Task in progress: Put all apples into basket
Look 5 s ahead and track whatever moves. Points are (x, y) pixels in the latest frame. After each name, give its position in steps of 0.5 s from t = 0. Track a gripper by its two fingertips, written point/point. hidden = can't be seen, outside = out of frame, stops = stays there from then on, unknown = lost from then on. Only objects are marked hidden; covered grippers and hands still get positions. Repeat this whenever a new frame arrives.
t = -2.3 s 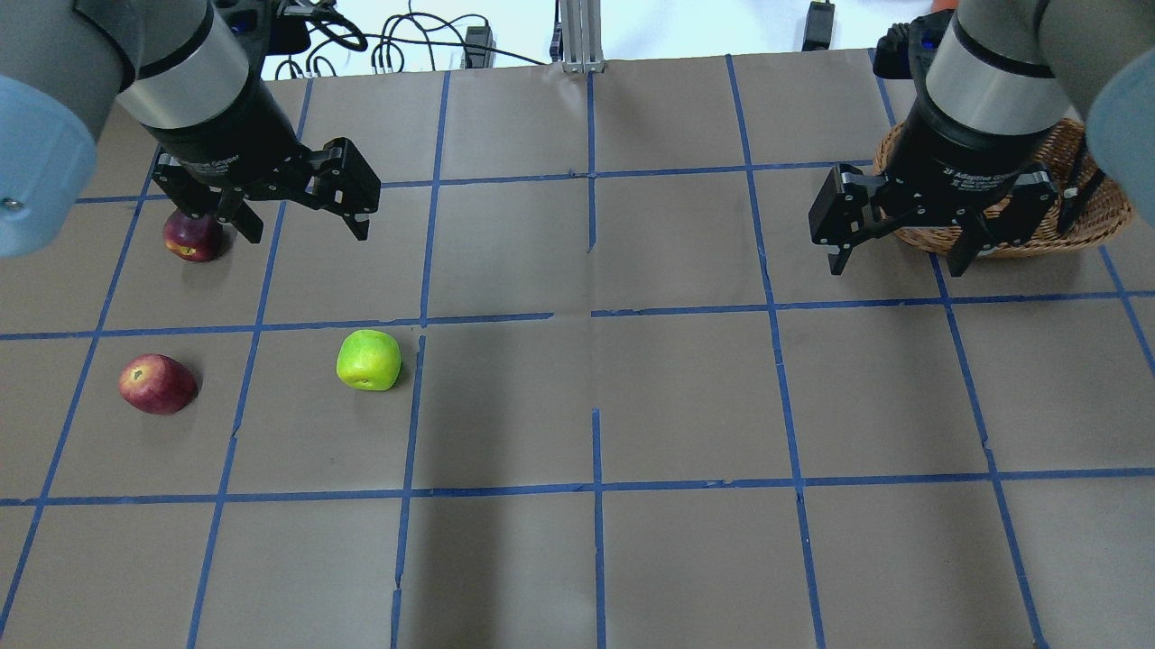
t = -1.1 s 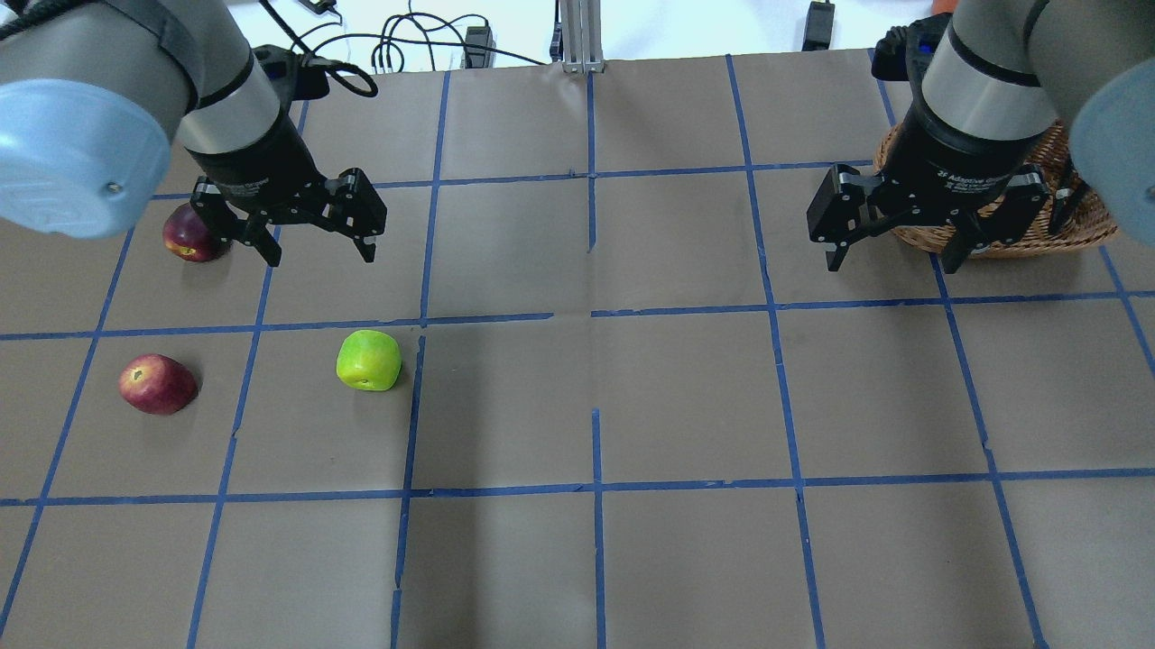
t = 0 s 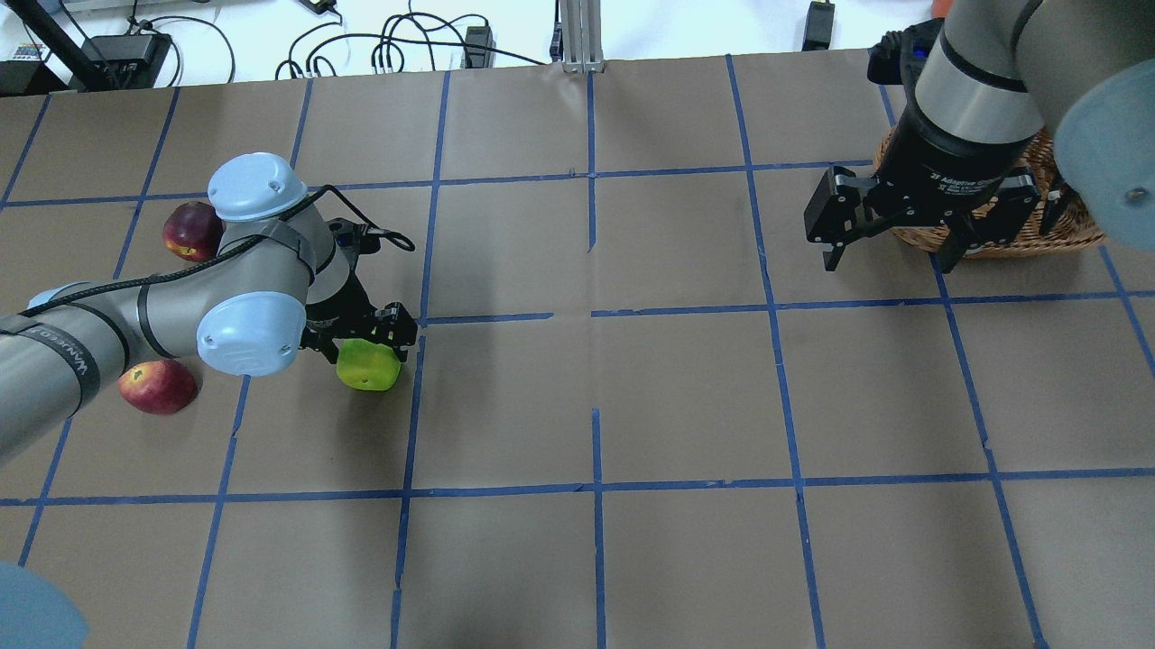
green apple: (368, 361) (376, 355) (430, 303) (498, 307) (566, 311) (583, 312) stops
robot's left gripper: (340, 358)/(402, 356) (348, 362)/(403, 359) (407, 313)/(461, 292) (537, 317)/(587, 291) (552, 321)/(609, 293) (469, 265)/(530, 235) (294, 258)/(362, 250) (147, 286)/(210, 294) (121, 338)/(173, 353) (136, 363)/(185, 380) (147, 372)/(191, 387)
robot's right gripper: (832, 262)/(935, 265) (830, 246)/(932, 247) (825, 259)/(924, 261) (827, 267)/(926, 268) (822, 283)/(919, 283) (791, 270)/(881, 272) (676, 267)/(754, 271) (594, 303)/(664, 303) (565, 297)/(631, 297) (560, 305)/(623, 306) (560, 306)/(618, 307)

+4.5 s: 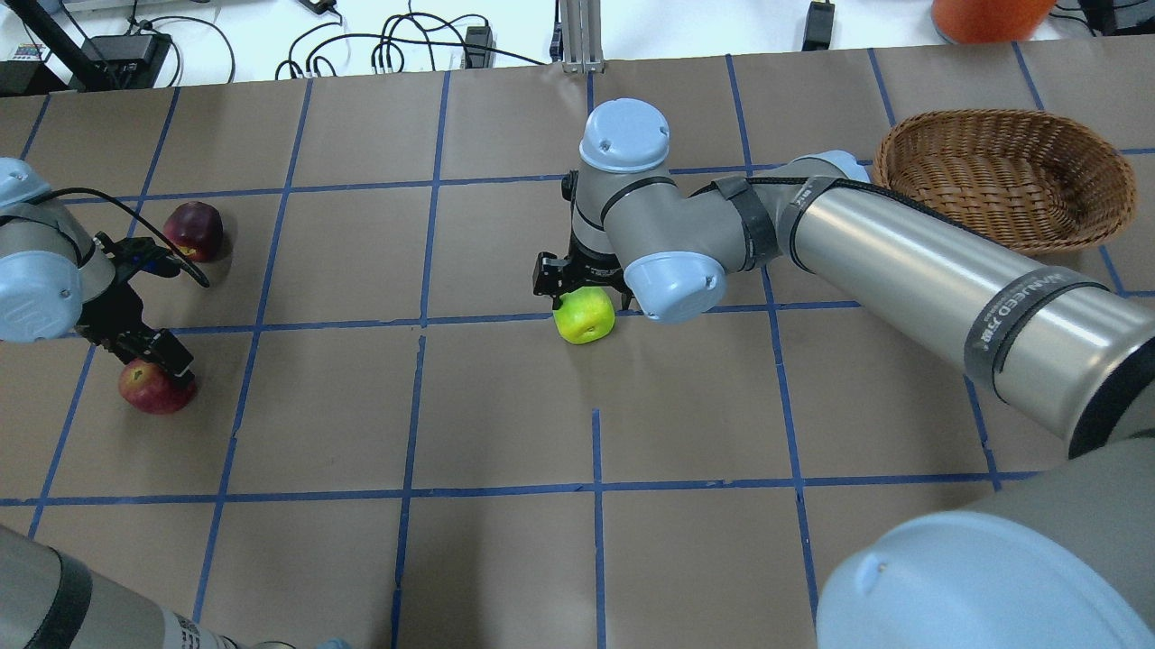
green apple: (583, 312) (589, 310) (647, 257) (897, 161) (992, 162) (1051, 173) (1047, 176) (1045, 177) hidden hidden (1045, 177)
red apple: (157, 384) (155, 384) (171, 349) (284, 302) (438, 298) (572, 300) (580, 302) stops
robot's left gripper: (138, 364)/(186, 381) (147, 372)/(191, 387) (163, 339)/(206, 349) (265, 295)/(315, 294) (432, 286)/(482, 273) (553, 306)/(598, 286) (539, 294)/(596, 267) (444, 221)/(505, 194) (284, 173)/(347, 159) (174, 192)/(228, 197) (162, 222)/(214, 229)
robot's right gripper: (559, 305)/(623, 306) (560, 306)/(618, 306) (622, 246)/(680, 249) (866, 148)/(934, 148) (1019, 156)/(1088, 149) (1021, 166)/(1085, 159) (1025, 154)/(1101, 144) (988, 122)/(1067, 112) (802, 139)/(875, 149) (631, 221)/(700, 235) (580, 283)/(645, 299)

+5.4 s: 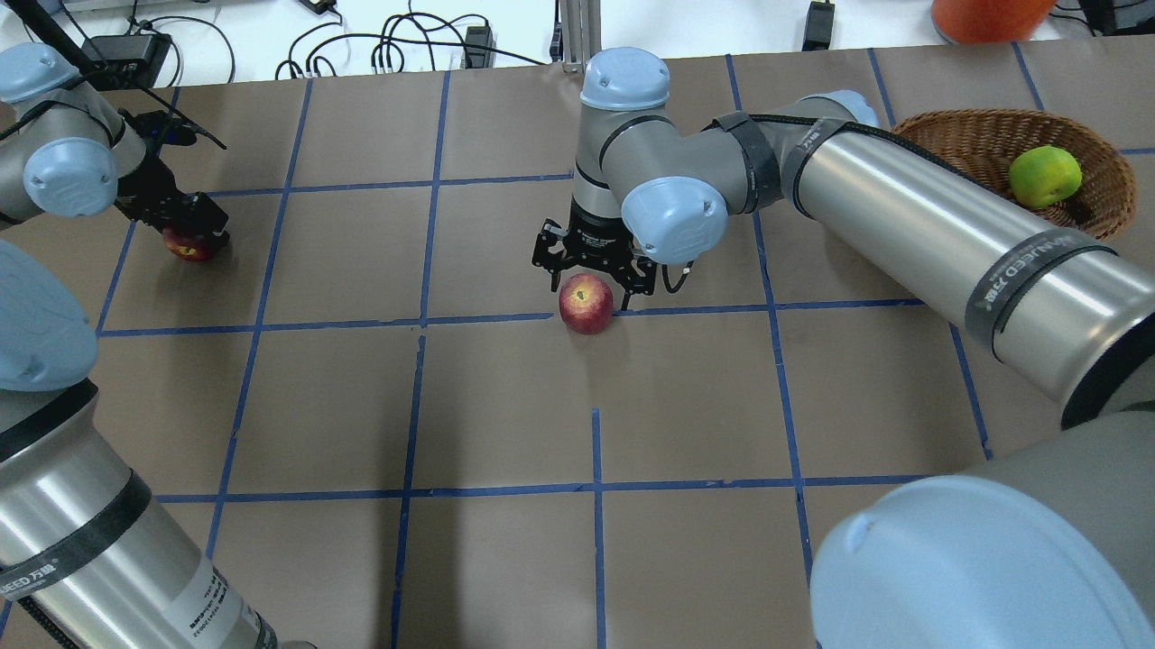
red apple: (585, 303) (585, 303) (618, 284) (729, 222) (855, 177) (988, 174) (999, 177) (992, 175) (984, 173) hidden (982, 173)
dark red apple: (193, 233) (212, 230) (261, 232) (381, 243) (494, 265) (574, 304) stops
robot's left gripper: (174, 234)/(223, 240) (182, 231)/(223, 236) (239, 240)/(282, 234) (338, 257)/(385, 242) (483, 272)/(529, 252) (554, 319)/(601, 297) (532, 300)/(592, 269) (419, 271)/(498, 249) (334, 269)/(428, 260) (307, 231)/(398, 230) (280, 230)/(375, 225)
robot's right gripper: (560, 290)/(624, 307) (556, 297)/(616, 314) (563, 292)/(611, 306) (637, 227)/(688, 242) (833, 166)/(891, 173) (967, 172)/(1024, 174) (973, 175)/(1029, 175) (969, 172)/(1038, 173) (848, 166)/(918, 166) (680, 243)/(745, 229) (595, 292)/(655, 269)

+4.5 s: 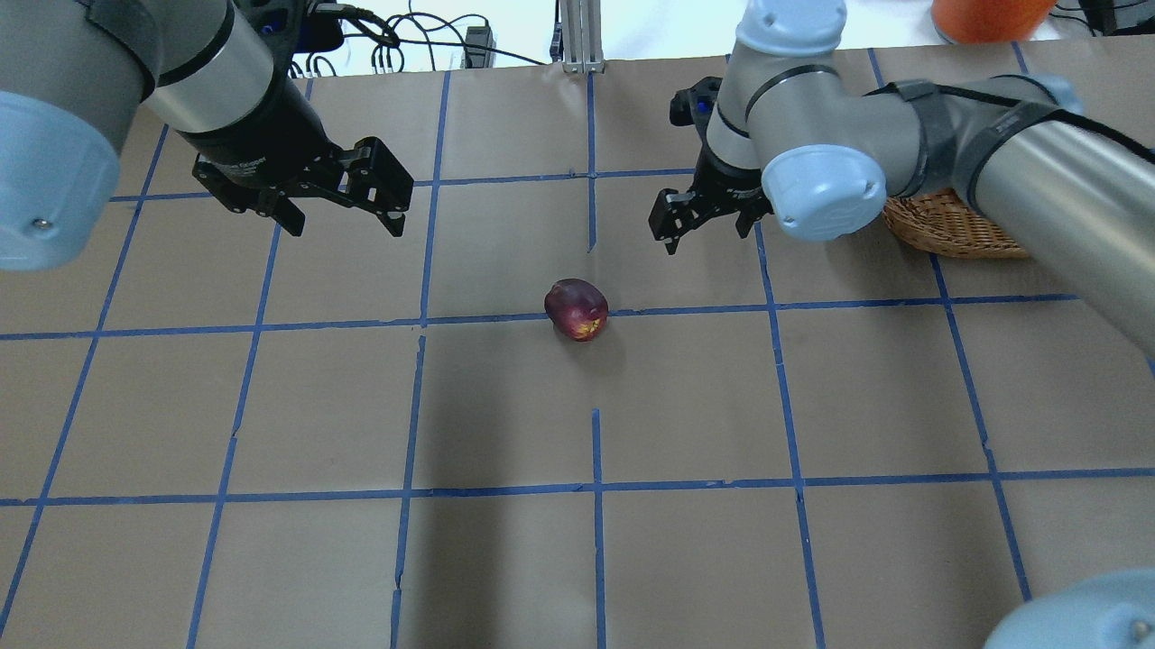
dark red apple: (576, 308) (576, 308) (577, 311) (579, 312) (633, 257) (807, 167) (914, 147) (947, 168) (935, 170) (925, 172) (926, 173)
robot's left gripper: (306, 228)/(397, 227) (278, 232)/(373, 226) stops
robot's right gripper: (671, 249)/(736, 235) (590, 293)/(650, 271) (547, 317)/(603, 292) (546, 324)/(601, 300) (588, 267)/(635, 250) (782, 149)/(839, 144) (904, 135)/(962, 136) (922, 163)/(976, 166) (924, 151)/(990, 155) (906, 131)/(986, 132) (806, 159)/(895, 162)

